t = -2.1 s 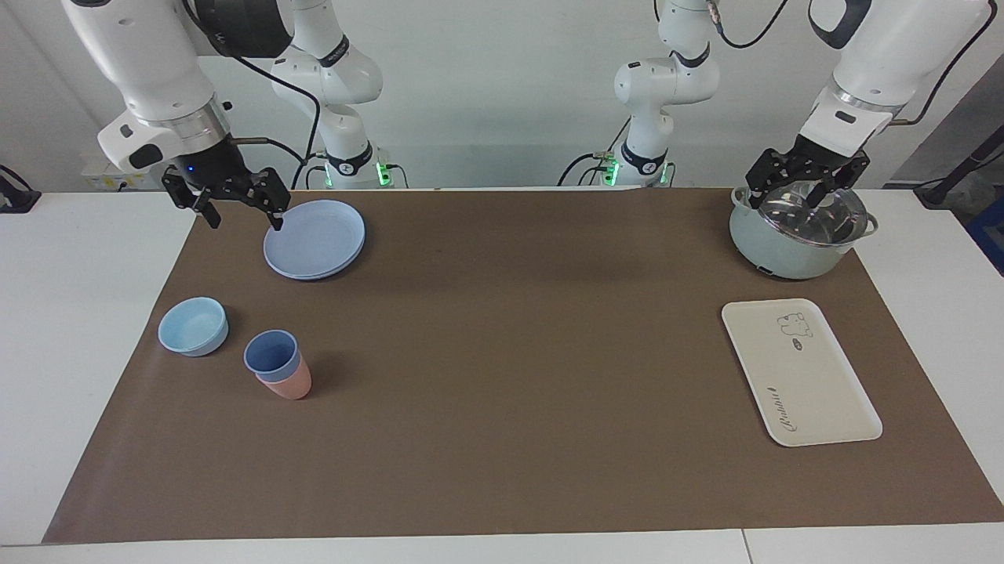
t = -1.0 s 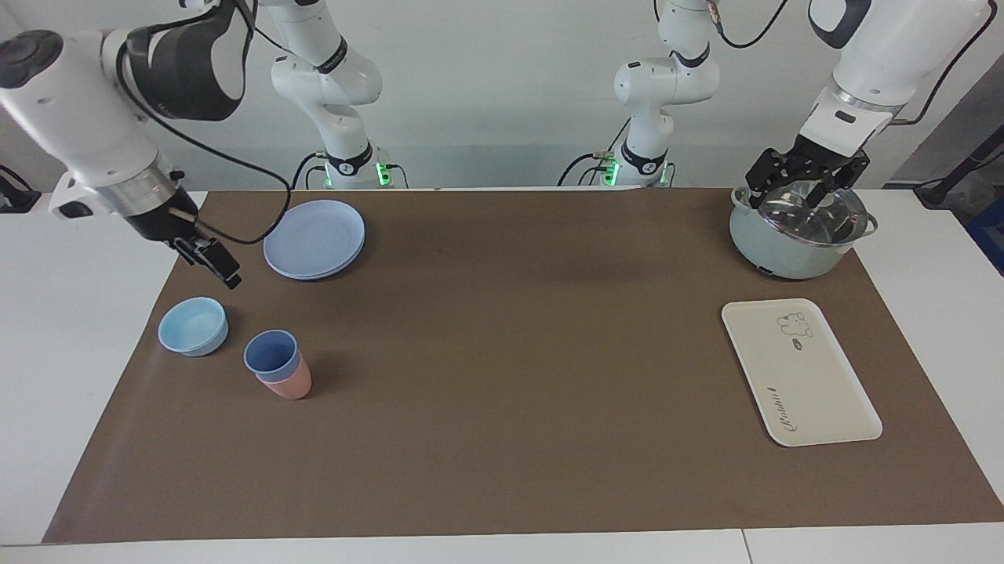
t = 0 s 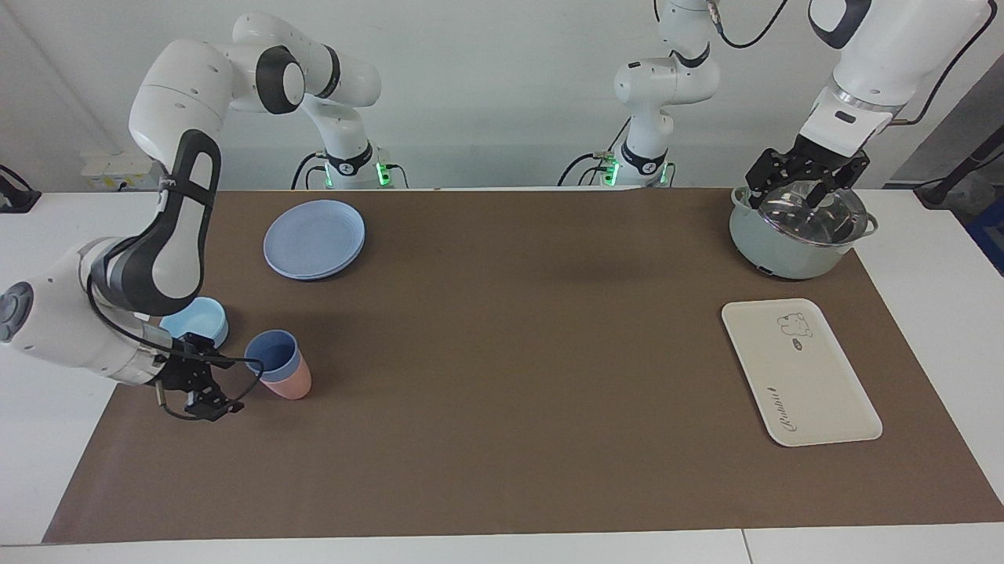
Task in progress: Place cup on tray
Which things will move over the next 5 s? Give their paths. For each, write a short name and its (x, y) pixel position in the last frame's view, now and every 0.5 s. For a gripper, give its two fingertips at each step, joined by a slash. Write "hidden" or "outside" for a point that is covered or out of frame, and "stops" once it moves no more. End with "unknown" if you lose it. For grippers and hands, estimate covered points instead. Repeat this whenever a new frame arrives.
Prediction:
blue cup: (278, 362) (278, 362) (278, 362) (289, 340) (326, 323) (393, 310) (478, 296) (508, 279) (515, 279) (515, 276) (521, 264)
pink cup: (286, 371) (286, 371) (286, 371) (294, 358) (327, 342) (388, 327) (468, 314) (498, 299) stops
robot's left gripper: (756, 204)/(810, 202) (756, 204)/(810, 202) (756, 204)/(810, 202) (756, 204)/(810, 202) (756, 204)/(810, 202) (755, 204)/(809, 202) (675, 243)/(713, 236) (570, 232)/(607, 232) (528, 257)/(559, 258) (527, 271)/(537, 271) (539, 258)/(541, 258)
robot's right gripper: (229, 367)/(238, 407) (260, 369)/(266, 409) (280, 358)/(283, 399) (299, 349)/(302, 385) (332, 336)/(334, 365) (388, 322)/(392, 355) (469, 306)/(469, 342) (499, 291)/(497, 327) stops

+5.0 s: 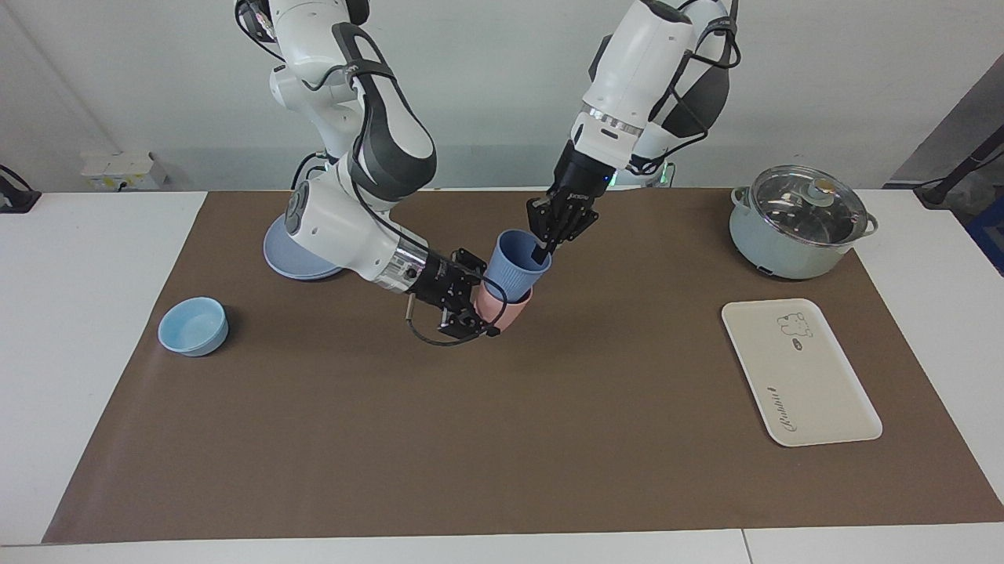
blue cup: (515, 266) (593, 245) (772, 280) (814, 327) (805, 339) (798, 343) stops
pink cup: (504, 302) (478, 305) (363, 327) (326, 346) (313, 347) (304, 350) (297, 365) (294, 369) stops
robot's left gripper: (537, 261)/(540, 261) (618, 233)/(620, 232) (790, 265)/(792, 264) (835, 313)/(836, 312) (826, 327)/(827, 326) (818, 331)/(831, 327) (831, 273)/(874, 269) (746, 245)/(798, 249) (689, 240)/(739, 242) (719, 233)/(771, 232) (742, 228)/(796, 226)
robot's right gripper: (500, 295)/(497, 331) (481, 301)/(474, 339) (383, 318)/(372, 357) (345, 339)/(335, 375) (331, 342)/(320, 375) (323, 345)/(310, 378) (316, 361)/(299, 394) (318, 361)/(300, 394) (311, 362)/(288, 402) (272, 371)/(263, 403) (217, 361)/(237, 381)

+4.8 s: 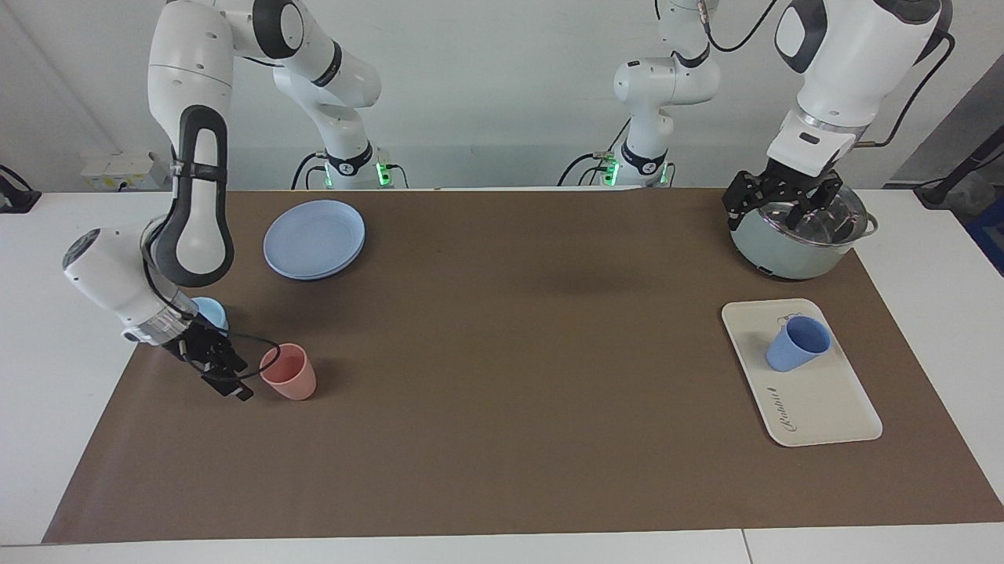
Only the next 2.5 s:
robot's right gripper: (242, 370)/(249, 396) (213, 341)/(248, 354) (236, 288)/(285, 284) (248, 261)/(303, 255) (228, 236)/(288, 233) (230, 227)/(289, 226)

